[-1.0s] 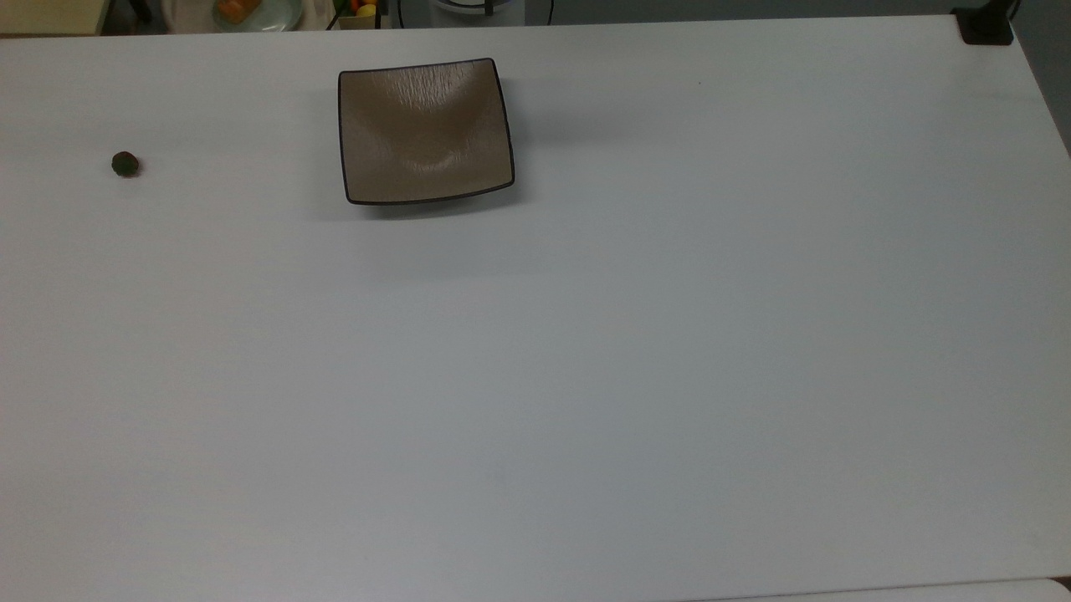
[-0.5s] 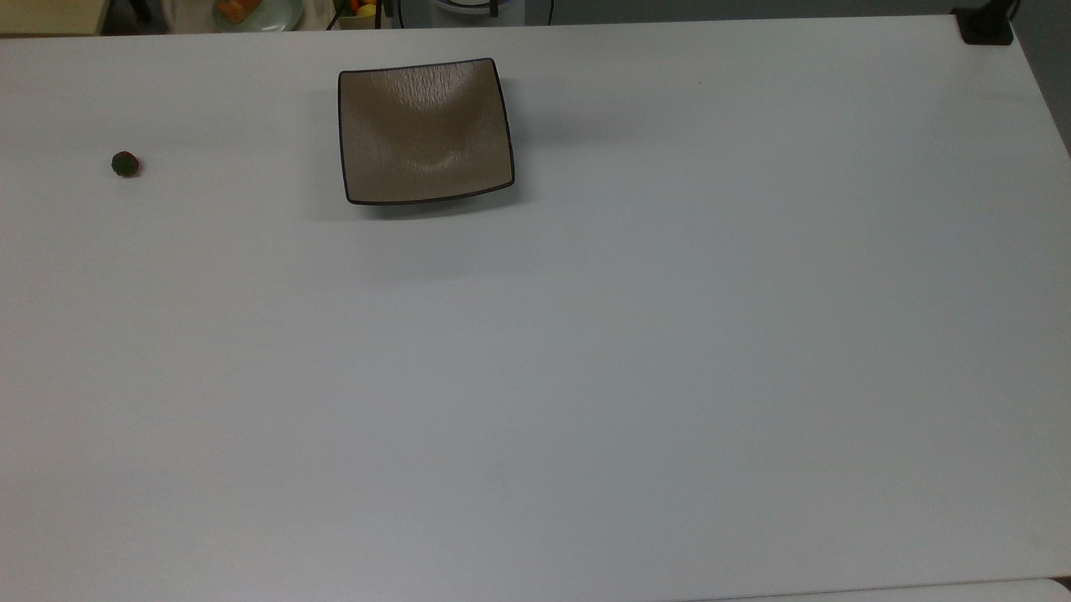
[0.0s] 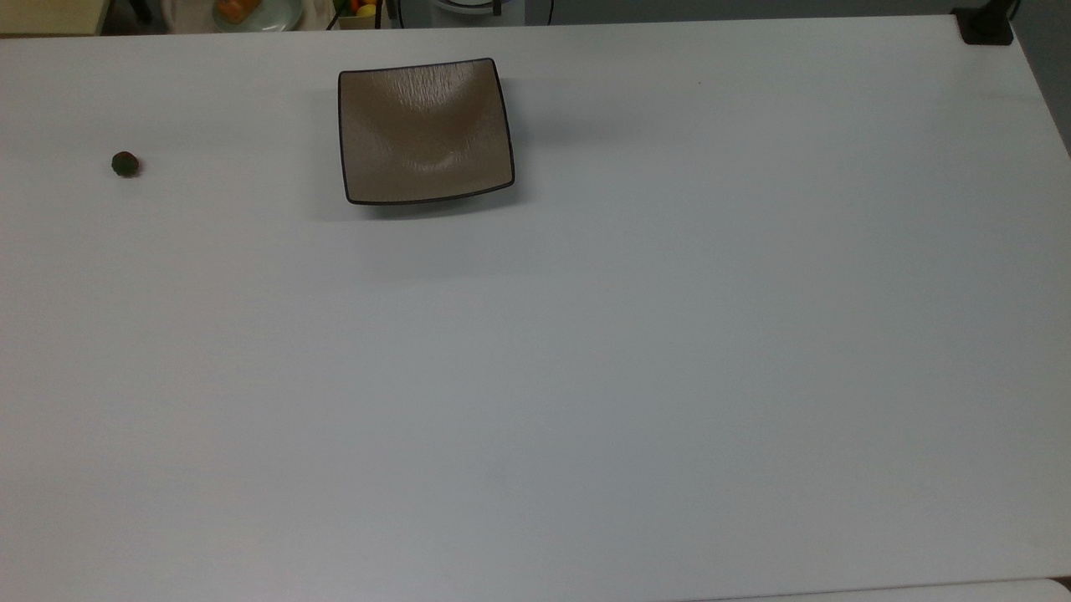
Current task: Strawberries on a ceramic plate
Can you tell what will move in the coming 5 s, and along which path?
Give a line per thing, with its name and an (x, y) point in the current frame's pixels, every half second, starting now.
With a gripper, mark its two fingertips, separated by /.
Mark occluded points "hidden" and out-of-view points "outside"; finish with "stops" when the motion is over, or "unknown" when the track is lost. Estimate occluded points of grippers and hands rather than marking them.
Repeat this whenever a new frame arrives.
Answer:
small dark strawberry: (126, 164) (126, 164) (126, 164) (126, 164) (126, 164) (126, 164) (126, 164) (126, 164) (132, 162) (122, 123) (186, 76)
gripper: (395, 10)/(489, 7) (331, 13)/(424, 1) (263, 32)/(354, 17) (166, 66)/(252, 40) (135, 130)/(214, 107) (113, 169)/(186, 148) (101, 170)/(170, 149) (106, 168)/(157, 148) (116, 161)/(139, 152) (105, 122)/(128, 113) (169, 78)/(194, 68)

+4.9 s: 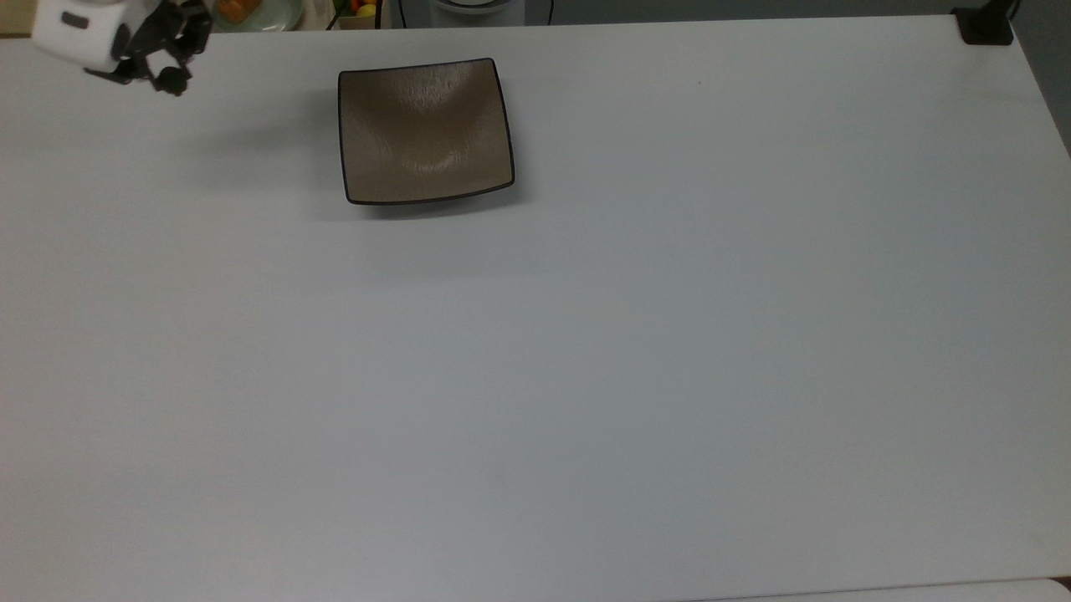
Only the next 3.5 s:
small dark strawberry: (172, 80) (273, 48) (386, 64) (431, 115) (442, 146) (433, 154) stops
gripper: (156, 81)/(181, 72) (258, 48)/(283, 38) (378, 59)/(404, 52) (421, 114)/(445, 110) (428, 147)/(451, 143) (404, 150)/(470, 138) (390, 77)/(473, 68) outside

